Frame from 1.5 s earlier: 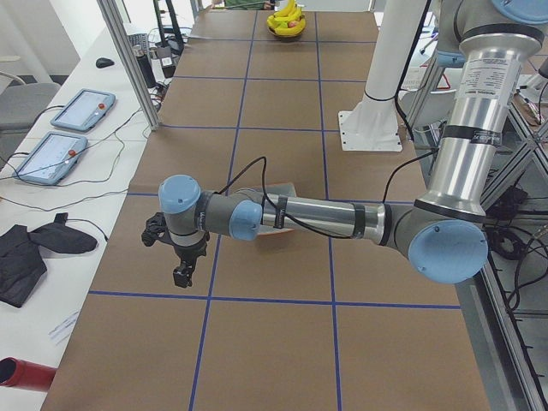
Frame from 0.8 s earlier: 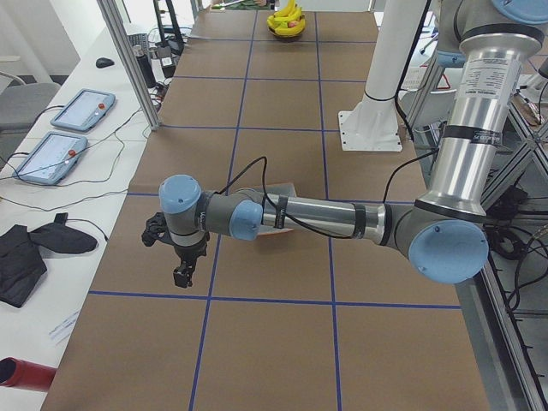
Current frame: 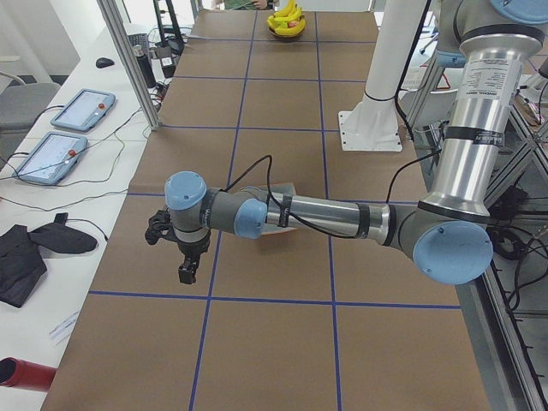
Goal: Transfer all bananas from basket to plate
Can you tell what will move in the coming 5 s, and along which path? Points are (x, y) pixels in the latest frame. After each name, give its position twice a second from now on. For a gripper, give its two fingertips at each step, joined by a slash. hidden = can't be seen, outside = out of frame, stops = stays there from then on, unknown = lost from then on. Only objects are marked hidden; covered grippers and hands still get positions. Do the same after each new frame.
robot's left gripper: (192, 280)/(204, 252) (190, 277)/(202, 250) (190, 277)/(202, 249) (193, 276)/(205, 248) (195, 274)/(208, 247) (199, 273)/(211, 246) (201, 271)/(213, 244) stops
robot's right gripper: (273, 10)/(274, 4) (274, 12)/(275, 5) (275, 12)/(273, 5) (283, 11)/(277, 4) (286, 1)/outside (293, 2)/outside (295, 4)/outside (296, 6)/(286, 2) (297, 9)/(288, 5) stops

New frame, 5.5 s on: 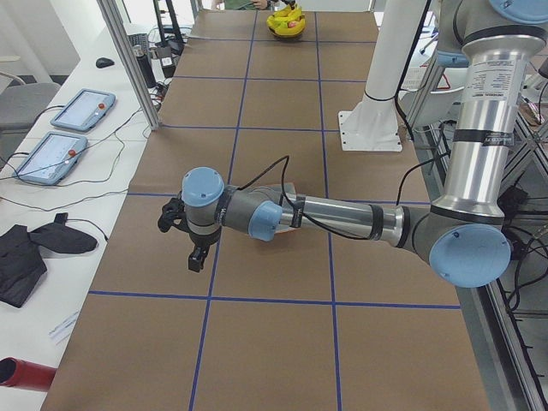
yellow banana: (283, 12) (281, 10) (274, 8) (260, 5) (245, 3) (240, 19) (245, 40) (253, 54) (258, 61) stops
robot's left gripper: (200, 266)/(213, 239) (200, 265)/(213, 238) (201, 262)/(214, 235) (198, 260)/(211, 233) (181, 246)/(191, 220) (180, 213)/(187, 189) (190, 176)/(195, 153) (205, 141)/(203, 118) (229, 108)/(226, 85) (244, 88)/(243, 65) (252, 79)/(252, 57)
robot's right gripper: (295, 10)/(291, 9) (293, 10)/(289, 9) (291, 4)/(286, 3) outside outside (256, 22)/(254, 20) (259, 47)/(257, 45) (268, 58)/(268, 57) (274, 65)/(273, 63) (274, 70)/(273, 69) (273, 71)/(272, 71)

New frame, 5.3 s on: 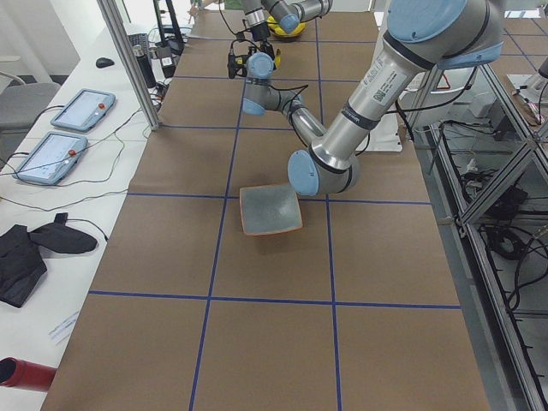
yellow banana: (260, 63) (260, 63) (260, 63) (260, 63) (260, 63) (260, 63) (260, 63) (260, 63) (261, 66) (251, 80) (242, 95)
robot's left gripper: (250, 79)/(250, 56) (251, 79)/(251, 57) (252, 79)/(252, 57) (251, 76)/(251, 59) (254, 75)/(254, 61) (254, 73)/(254, 63) (254, 73)/(254, 63) (257, 75)/(256, 66) (257, 79)/(257, 70) (252, 88)/(252, 79) (237, 107)/(237, 98)
robot's right gripper: (274, 71)/(272, 71) (275, 70)/(274, 70) (276, 70)/(274, 70) (276, 70)/(274, 70) (275, 70)/(273, 70) (275, 70)/(273, 70) (276, 67)/(272, 67) (274, 64)/(271, 64) (271, 60)/(269, 60) (263, 49)/(261, 50) (244, 37)/(243, 33)

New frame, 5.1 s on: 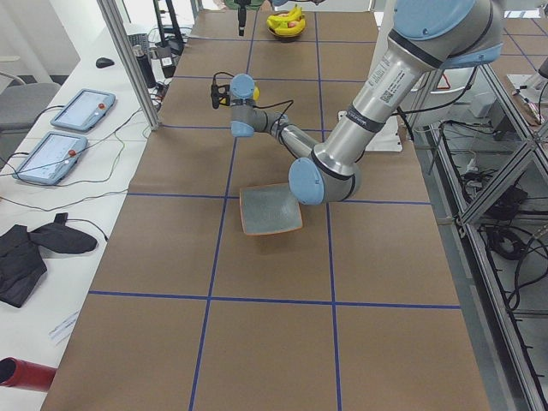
yellow banana: (241, 97) (238, 126) (240, 155) (250, 182) (256, 195) (262, 209) (266, 211) stops
robot's left gripper: (235, 109)/(235, 100) (230, 133)/(230, 124) (236, 166)/(238, 157) (247, 190)/(249, 181) (253, 203)/(255, 194) (251, 208)/(253, 197) (247, 213)/(252, 191) (239, 207)/(244, 184) (231, 203)/(236, 179) (226, 198)/(232, 175) (225, 196)/(230, 173)
robot's right gripper: (242, 37)/(241, 32) (243, 39)/(242, 30) (246, 41)/(244, 30) (247, 42)/(245, 31) (247, 42)/(246, 32) (247, 43)/(246, 32) (247, 43)/(246, 32) (249, 41)/(247, 31) (258, 24)/(254, 14) (276, 20)/(274, 13) (285, 23)/(284, 16)

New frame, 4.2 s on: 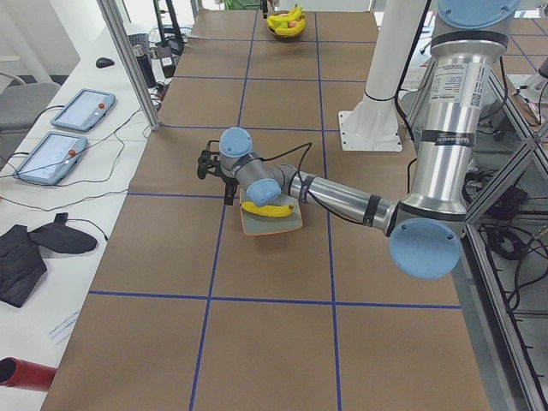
robot's left gripper: (229, 200)/(234, 177) (225, 197)/(230, 174) (224, 195)/(230, 172) (221, 196)/(227, 173) (221, 196)/(226, 174) (220, 195)/(226, 172) (219, 191)/(225, 169) (218, 189)/(224, 166) stops
robot's right gripper: (267, 20)/(264, 11) (281, 22)/(280, 14) (288, 24)/(287, 17) (292, 26)/(292, 19) (295, 27)/(295, 21) (298, 28)/(298, 22) (299, 29)/(299, 23) (300, 30)/(300, 24) stops

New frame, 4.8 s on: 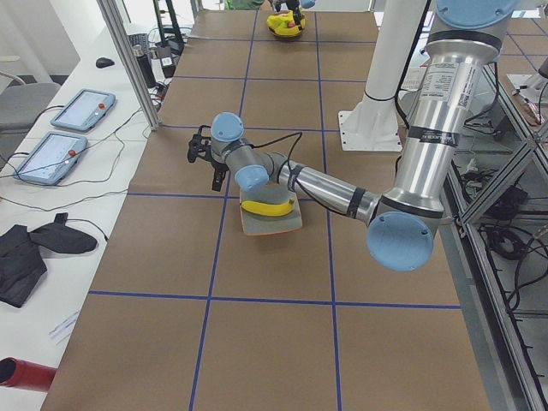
yellow banana: (289, 30) (289, 30) (289, 30) (289, 30) (288, 29) (282, 30) (277, 32) (257, 37) (258, 54) (260, 71) (263, 87)
robot's left gripper: (217, 187)/(224, 164) (217, 186)/(224, 164) (217, 186)/(224, 164) (217, 186)/(224, 164) (218, 186)/(224, 164) (218, 188)/(224, 166) (215, 189)/(221, 166) (215, 164)/(218, 142) (227, 130)/(226, 108) (242, 112)/(240, 89) (256, 104)/(254, 82)
robot's right gripper: (302, 31)/(303, 26) (302, 31)/(303, 27) (302, 32)/(302, 27) (302, 32)/(302, 28) (302, 32)/(302, 29) (300, 32)/(299, 30) (291, 32)/(290, 30) (273, 36)/(271, 34) (275, 54)/(273, 51) (280, 78)/(278, 75) (279, 92)/(278, 89)

